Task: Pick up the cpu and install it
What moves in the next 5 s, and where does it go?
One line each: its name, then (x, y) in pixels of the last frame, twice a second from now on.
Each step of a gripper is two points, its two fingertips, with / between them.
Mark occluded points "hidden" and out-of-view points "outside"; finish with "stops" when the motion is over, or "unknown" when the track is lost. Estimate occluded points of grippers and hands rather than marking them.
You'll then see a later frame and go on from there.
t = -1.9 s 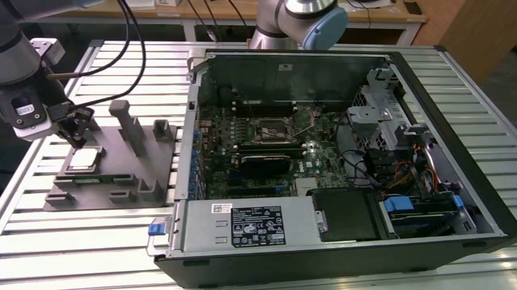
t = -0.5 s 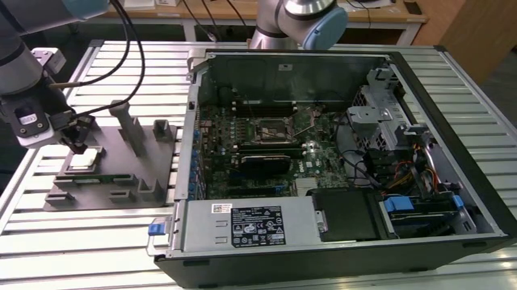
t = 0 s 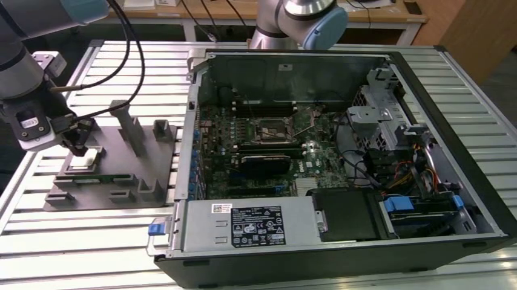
gripper: (84, 153)/(83, 153) (83, 155)/(83, 155) (83, 156)/(83, 156) (83, 156)/(83, 156) (86, 157)/(80, 157) (91, 156)/(74, 156) (94, 156)/(70, 156) stops

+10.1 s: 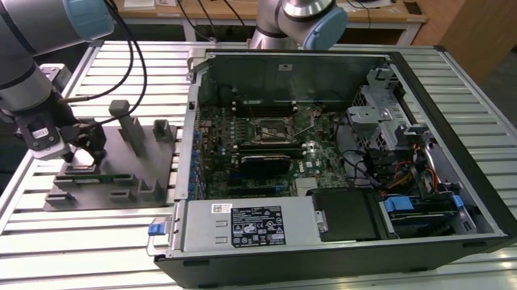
silver square CPU: (83, 159) (83, 159) (83, 159) (83, 159) (83, 159) (83, 159) (83, 159) (81, 158) (79, 156) (77, 153) (74, 150)
gripper: (100, 158)/(74, 159) (100, 158)/(73, 159) (100, 158)/(73, 159) (99, 158)/(72, 159) (99, 158)/(73, 159) (97, 158)/(75, 159) (97, 158)/(75, 159) (96, 158)/(74, 158) (95, 155)/(73, 156) (93, 153)/(71, 154) (91, 151)/(68, 151)

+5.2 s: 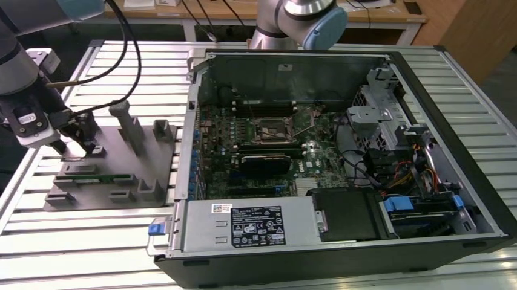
silver square CPU: (74, 149) (71, 147) (69, 144) (66, 141) (63, 137) (61, 134) (58, 131) (54, 127) (51, 123) (48, 119) (44, 115)
gripper: (91, 150)/(68, 150) (89, 147)/(66, 148) (87, 145)/(63, 145) (85, 142)/(61, 142) (82, 138)/(58, 139) (79, 134)/(55, 135) (77, 131)/(51, 132) (74, 127)/(48, 128) (71, 123)/(45, 124) (68, 119)/(42, 120) (65, 115)/(38, 116)

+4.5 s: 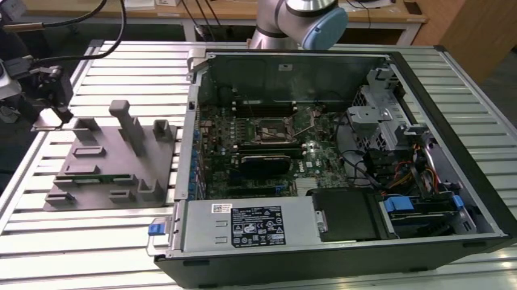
silver square CPU: (48, 119) (44, 115) (41, 111) (37, 107) (34, 103) (30, 100) (27, 97) (25, 94) (24, 91) (28, 91) (33, 91)
gripper: (68, 119)/(42, 120) (65, 115)/(38, 116) (62, 111)/(34, 112) (59, 107)/(31, 107) (56, 103)/(28, 104) (54, 100)/(25, 101) (51, 97)/(22, 97) (49, 93)/(19, 94) stops

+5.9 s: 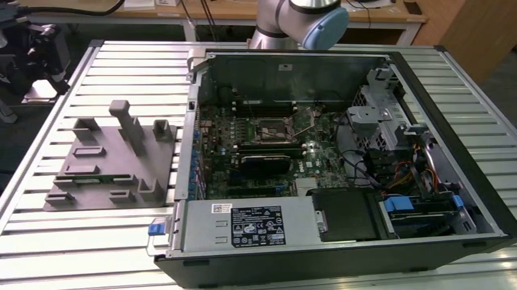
silver square CPU: (41, 91) (49, 91) (57, 91) (65, 90) (74, 90) (83, 90) (93, 89) (105, 89) (116, 89) (127, 89) (133, 89)
gripper: (65, 91)/(35, 92) (73, 91)/(43, 92) (81, 91)/(51, 92) (87, 91)/(58, 92) (95, 91)/(65, 92) (103, 91)/(74, 92) (113, 91)/(84, 91) (124, 91)/(95, 91) (135, 91)/(106, 91) (146, 91)/(117, 91) (156, 91)/(127, 91)

